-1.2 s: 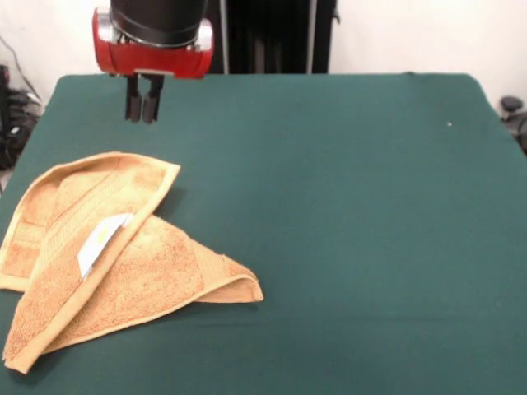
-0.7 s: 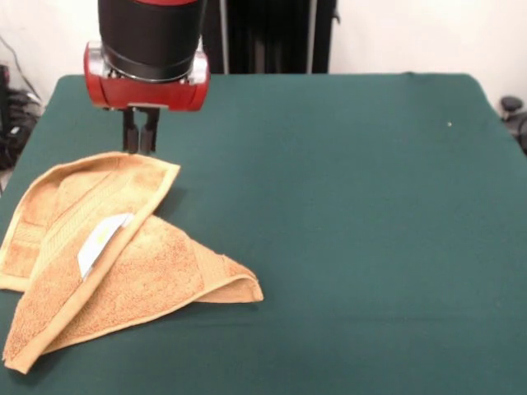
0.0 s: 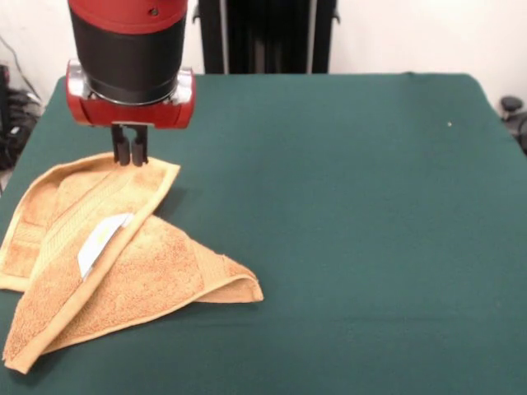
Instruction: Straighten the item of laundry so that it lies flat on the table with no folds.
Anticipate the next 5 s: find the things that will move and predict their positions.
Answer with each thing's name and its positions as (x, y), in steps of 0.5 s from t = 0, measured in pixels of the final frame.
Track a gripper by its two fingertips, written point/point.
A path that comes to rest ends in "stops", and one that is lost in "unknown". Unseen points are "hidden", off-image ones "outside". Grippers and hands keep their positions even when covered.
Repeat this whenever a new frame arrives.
gripper: (134, 164)/(134, 164) (108, 202)/(108, 202) (87, 247)/(87, 247) (67, 260)/(67, 260) (44, 278)/(44, 278) (7, 287)/(7, 287) outside (13, 328)/(13, 328) (50, 346)/(50, 346) (45, 348)/(34, 349) (49, 346)/(6, 346)

